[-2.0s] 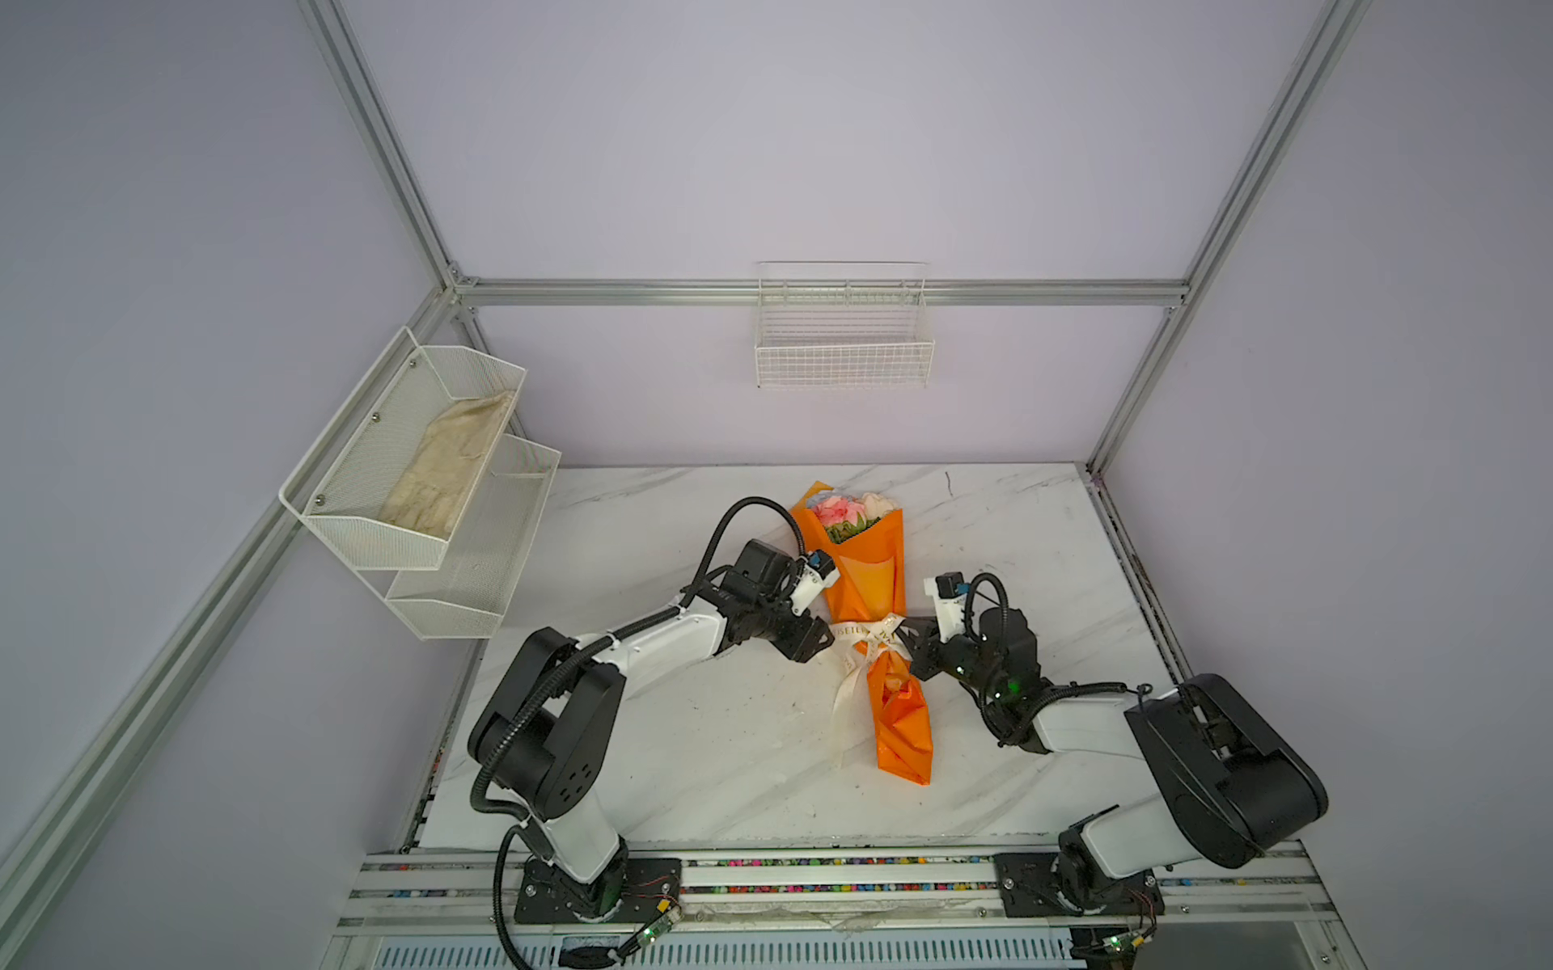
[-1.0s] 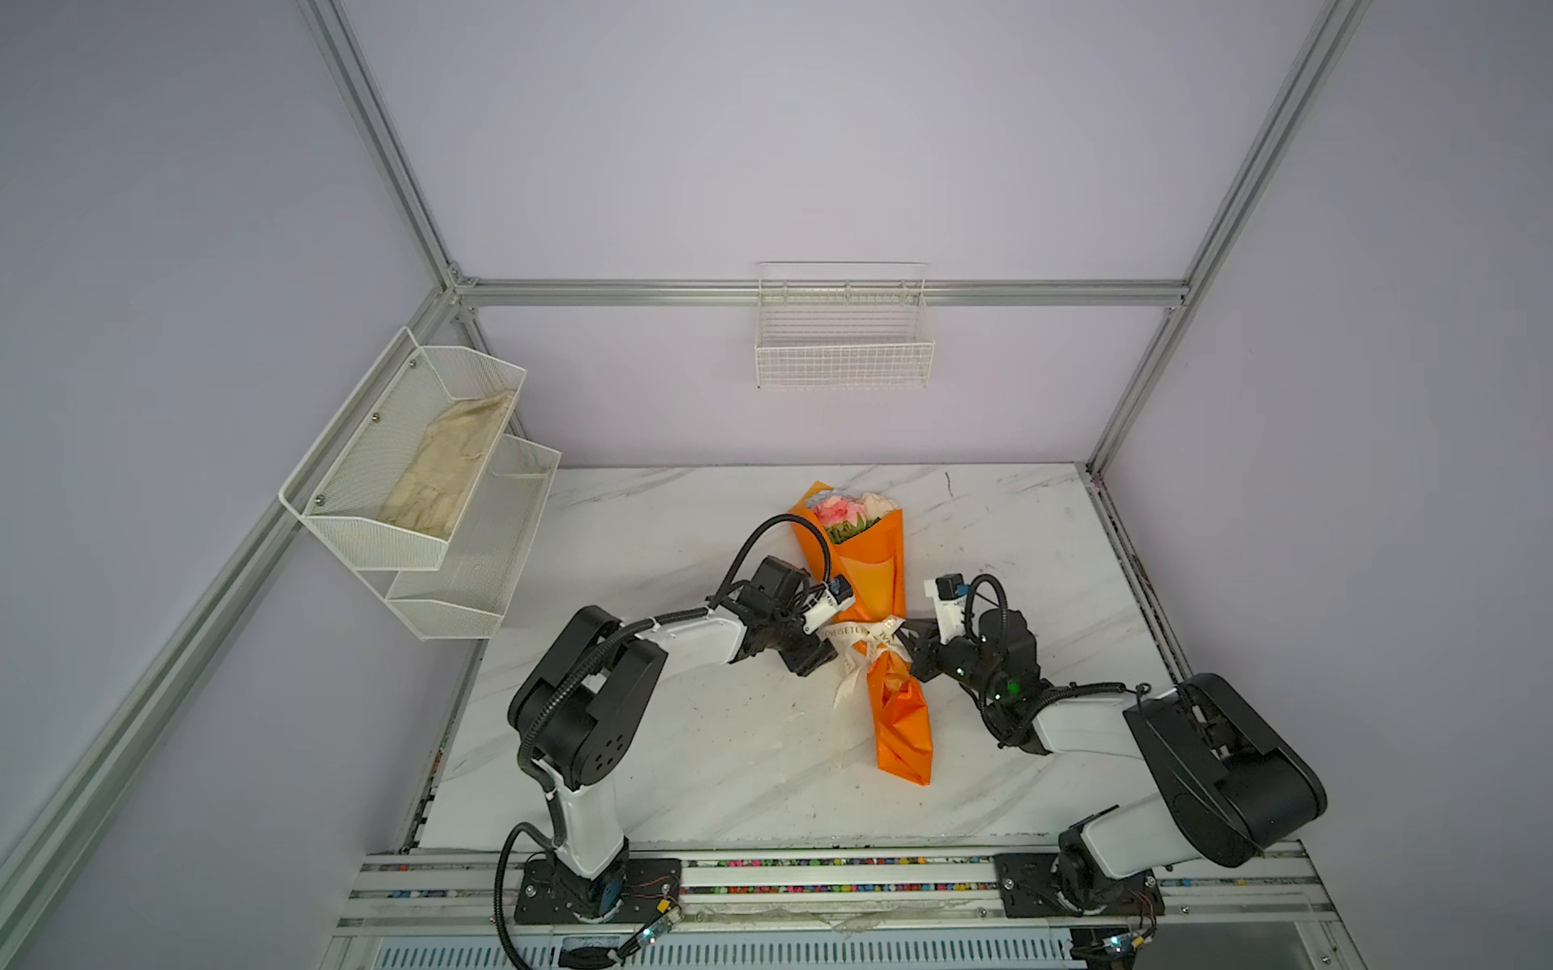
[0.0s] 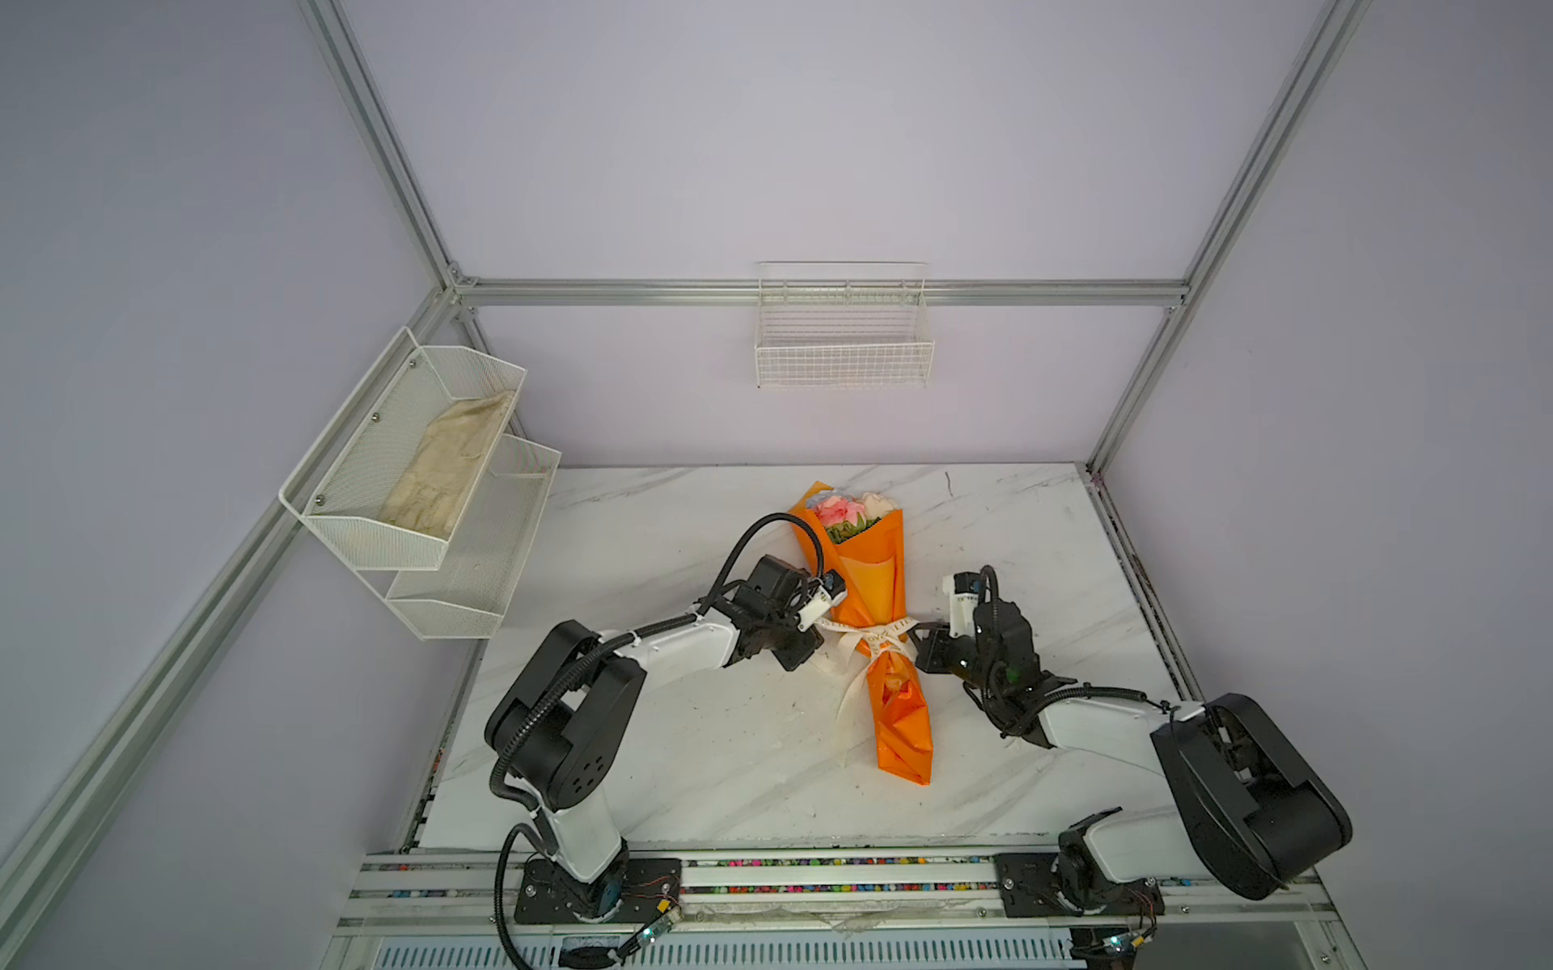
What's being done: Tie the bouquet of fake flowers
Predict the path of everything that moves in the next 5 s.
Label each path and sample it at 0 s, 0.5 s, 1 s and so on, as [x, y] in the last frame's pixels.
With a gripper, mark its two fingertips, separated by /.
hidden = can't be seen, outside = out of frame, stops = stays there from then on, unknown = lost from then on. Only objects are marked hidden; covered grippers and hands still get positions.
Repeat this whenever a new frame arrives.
orange-wrapped flower bouquet: [871, 618] [871, 618] [869, 618] [866, 618] [862, 618] [854, 618] [846, 618] stops
robot's left gripper: [813, 635]/[814, 635] [794, 658]/[794, 659] [784, 669]/[785, 670] [775, 667]/[775, 668] [765, 668]/[765, 669] [742, 666]/[743, 667] [734, 666]/[735, 667] stops
robot's right gripper: [909, 628]/[910, 628] [928, 636]/[930, 637] [954, 642]/[955, 642] [970, 651]/[971, 651] [978, 653]/[978, 653] [980, 654]/[981, 654] [984, 653]/[984, 653] [991, 650]/[991, 650] stops

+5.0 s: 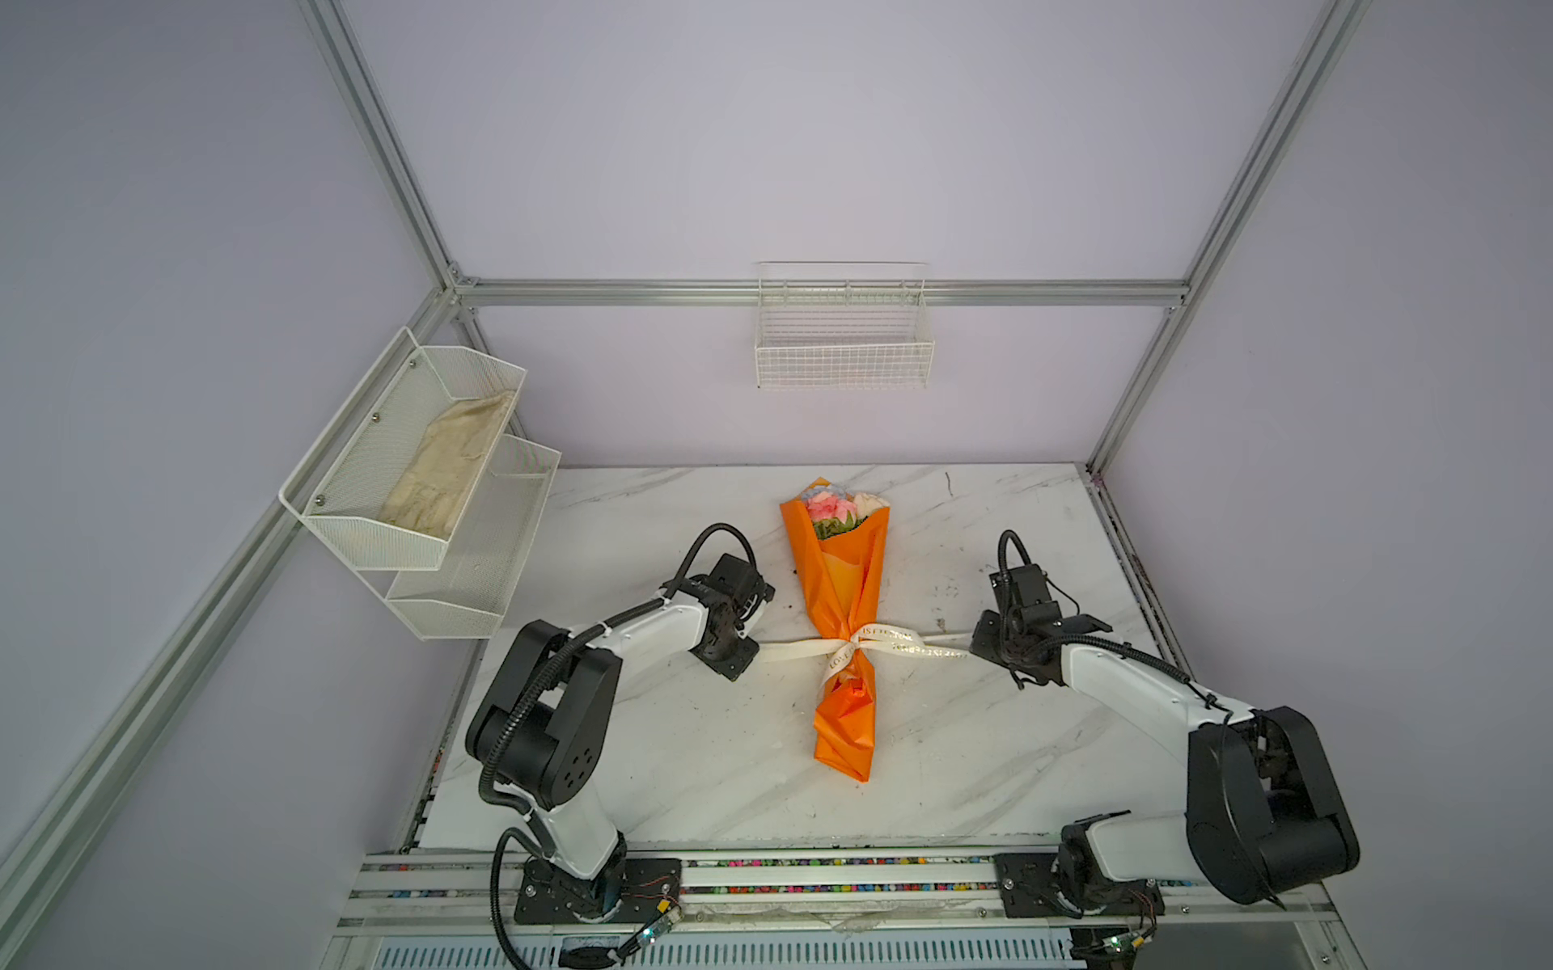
robot's left gripper: [724, 662]/[724, 662] [710, 637]/[739, 657] [708, 640]/[749, 647] [719, 674]/[758, 668] [732, 663]/[761, 658] [735, 666]/[735, 666] [716, 666]/[717, 666] [712, 664]/[713, 664] [690, 647]/[724, 647] [770, 642]/[800, 640] [812, 659]/[836, 654]
robot's right gripper: [998, 642]/[998, 642] [979, 626]/[999, 634] [972, 621]/[994, 629] [969, 628]/[991, 635] [969, 630]/[989, 637] [982, 632]/[985, 633] [991, 635]/[991, 635] [989, 638]/[989, 638] [979, 625]/[1001, 634] [952, 600]/[972, 612] [867, 644]/[885, 655]

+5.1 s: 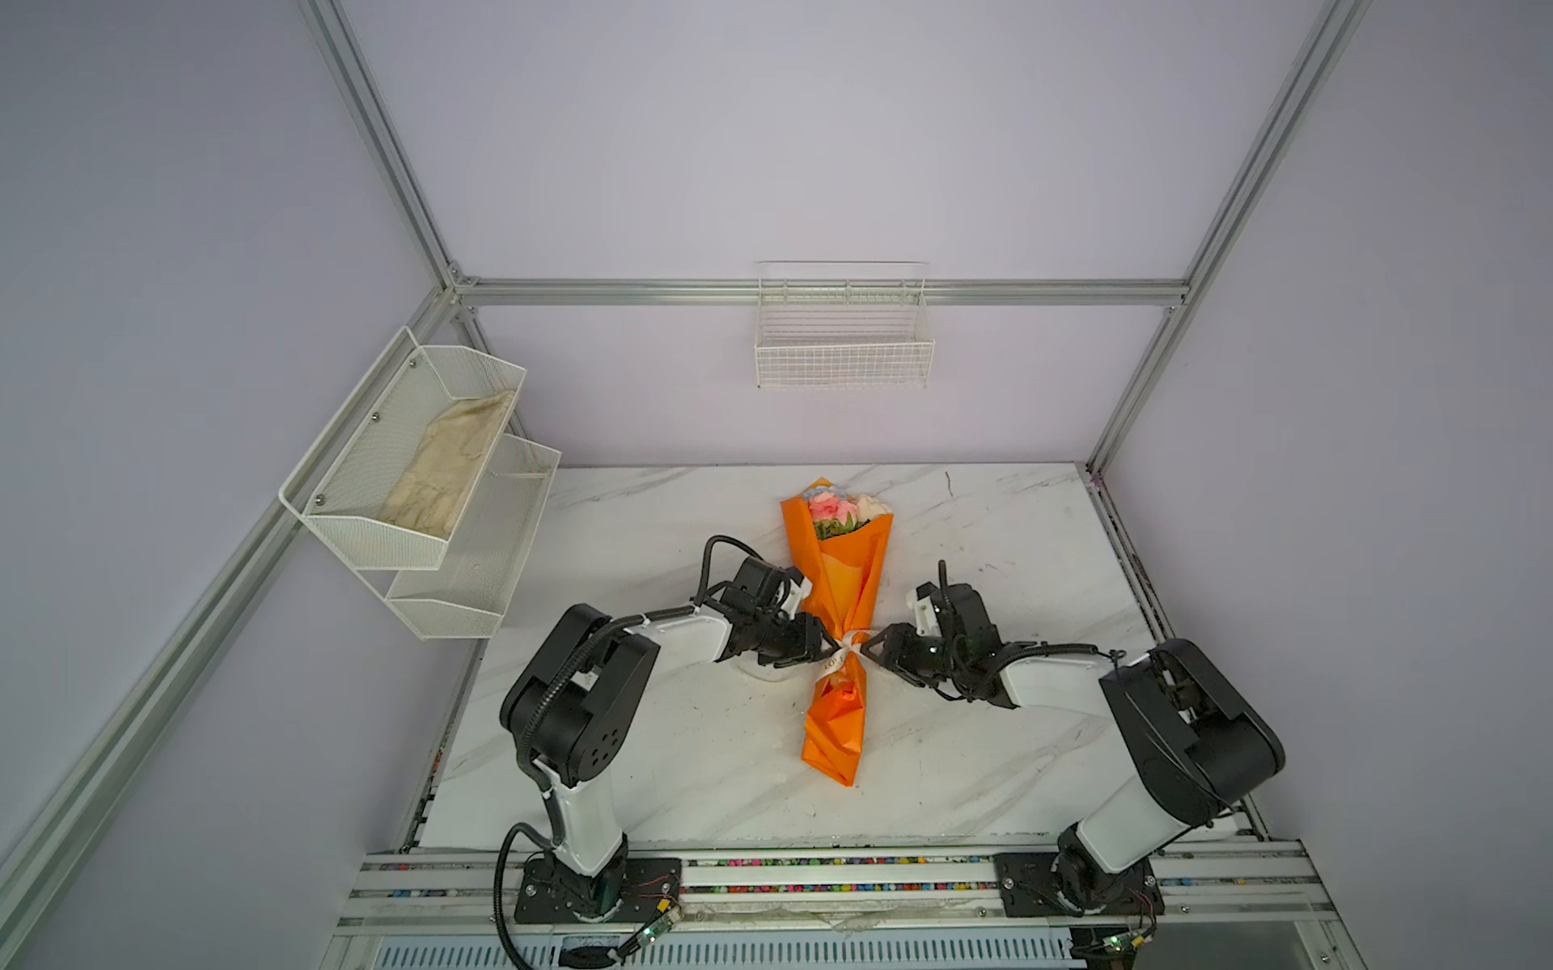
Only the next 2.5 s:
orange-wrapped flower bouquet: [837, 616] [849, 587] stops
robot's left gripper: [817, 655]/[838, 651] [837, 625]/[853, 621] [780, 585]/[831, 583] [615, 592]/[678, 585] [598, 600]/[657, 598] [591, 605]/[650, 600]
robot's right gripper: [863, 648]/[880, 658] [856, 622]/[867, 631] [930, 558]/[960, 571] [987, 574]/[1045, 585] [976, 562]/[1032, 562] [990, 557]/[1047, 564]

